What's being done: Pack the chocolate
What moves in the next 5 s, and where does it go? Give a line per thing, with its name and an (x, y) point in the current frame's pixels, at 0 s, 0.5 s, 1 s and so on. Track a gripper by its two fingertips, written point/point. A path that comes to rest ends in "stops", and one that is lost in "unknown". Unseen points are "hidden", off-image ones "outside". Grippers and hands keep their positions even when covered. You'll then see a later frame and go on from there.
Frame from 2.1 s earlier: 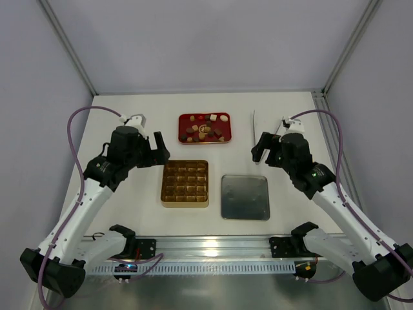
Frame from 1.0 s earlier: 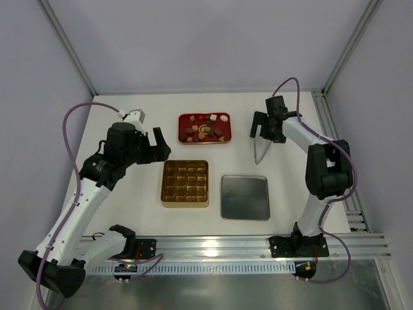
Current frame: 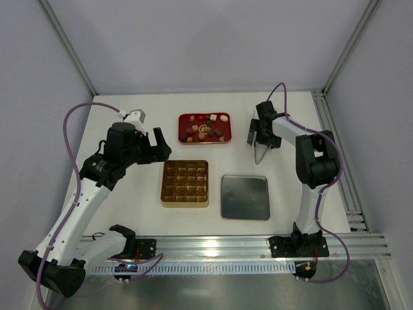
metal tongs: (263, 136) (262, 137) (262, 128) (260, 127) (247, 131) (232, 135) (223, 137) stops
robot's right gripper: (253, 145)/(271, 148) (256, 144)/(267, 146) (258, 138)/(268, 139) (255, 136)/(264, 137) (240, 138)/(249, 138) (226, 143)/(234, 142) (223, 144)/(231, 142) (224, 143)/(231, 141) stops

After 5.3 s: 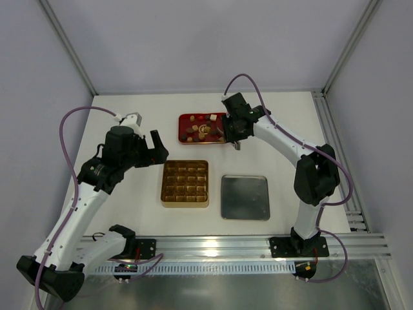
metal tongs: (226, 137) (227, 138) (228, 138) (228, 139) (228, 137) (229, 134) (220, 141) (204, 156) (190, 173) stops
brown rectangular chocolate: (218, 133) (218, 133) (218, 133) (219, 133) (219, 129) (220, 126) (208, 131) (186, 143) (172, 162) stops
robot's left gripper: (144, 155)/(167, 152) (144, 155)/(167, 152) (144, 155)/(167, 152) (144, 156)/(167, 153) (144, 156)/(167, 153) (144, 156)/(167, 153) (144, 156)/(167, 152) (137, 149)/(162, 144) (136, 151)/(160, 147) stops
robot's right gripper: (227, 141)/(234, 140) (228, 143)/(235, 141) (228, 143)/(235, 141) (227, 143)/(234, 142) (227, 142)/(233, 141) (228, 138)/(233, 138) (229, 135)/(234, 134) (205, 162)/(210, 160) (192, 179)/(197, 176) stops

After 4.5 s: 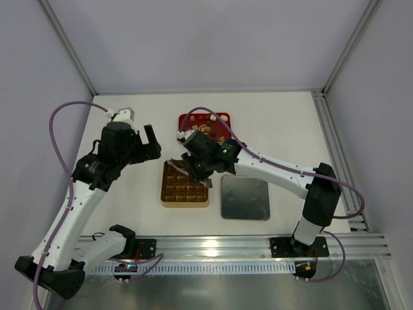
metal tongs: (188, 173) (188, 174) (188, 172) (213, 136) (218, 136) (222, 136) stops
robot's right gripper: (191, 179)/(196, 176) (190, 179)/(195, 176) (189, 179)/(196, 175) (211, 143)/(218, 141) (224, 138)/(231, 137) (222, 141)/(229, 140) stops

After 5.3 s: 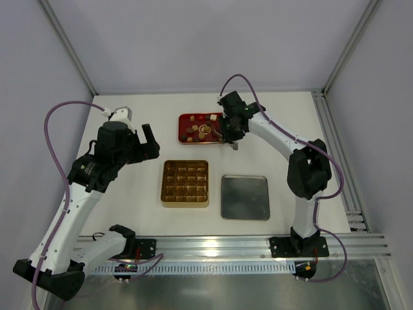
metal tongs: (223, 139) (223, 135) (223, 134) (219, 138) (204, 155) (199, 169) (200, 171) (201, 167) (211, 142) (215, 137) (215, 139)
dark round chocolate: (213, 132) (212, 127) (212, 126) (205, 128) (183, 144) (180, 159) (181, 163) (181, 167) stops
robot's right gripper: (224, 143)/(229, 141) (224, 139)/(229, 138) (224, 137)/(229, 136) (218, 143)/(223, 142) (205, 164)/(210, 162) (201, 175)/(206, 172) (200, 177)/(206, 173) (200, 176)/(206, 173) (214, 144)/(222, 142) stops

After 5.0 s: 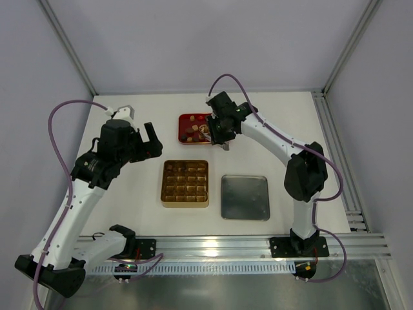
metal tongs: (215, 139) (214, 140) (214, 140) (217, 139) (219, 138) (215, 161) (211, 170) (209, 172) (209, 171) (213, 159) (220, 137)
tan round chocolate: (201, 136) (202, 136) (203, 133) (204, 131) (205, 128) (195, 150) (191, 159) (191, 162) (192, 166) stops
robot's right gripper: (213, 144)/(221, 142) (211, 146)/(219, 144) (212, 145)/(218, 144) (214, 143)/(219, 142) (217, 139)/(222, 138) (218, 168)/(223, 165) (213, 177)/(218, 174) (211, 178)/(216, 175) (209, 178)/(215, 175) (216, 152)/(223, 150) (219, 140)/(226, 139)

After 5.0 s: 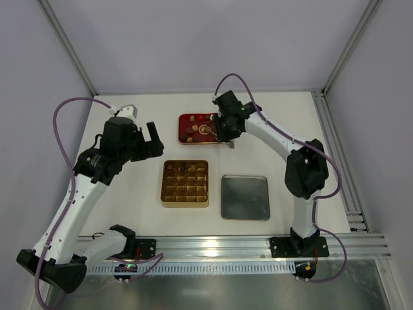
metal tongs: (220, 136) (219, 135) (218, 136) (219, 137) (219, 139) (220, 136) (222, 135) (225, 134) (226, 136) (224, 146) (221, 165)
caramel square chocolate: (207, 129) (207, 129) (207, 129) (208, 129) (208, 128) (209, 126) (210, 127) (213, 126) (213, 128) (207, 136) (202, 154)
robot's right gripper: (219, 141)/(226, 140) (217, 138)/(224, 136) (217, 141)/(223, 139) (218, 142)/(224, 141) (218, 143)/(225, 141) (219, 141)/(224, 139) (222, 140)/(227, 139) (225, 139)/(229, 137) (225, 139)/(229, 138) (228, 150)/(232, 149) (221, 171)/(225, 169)

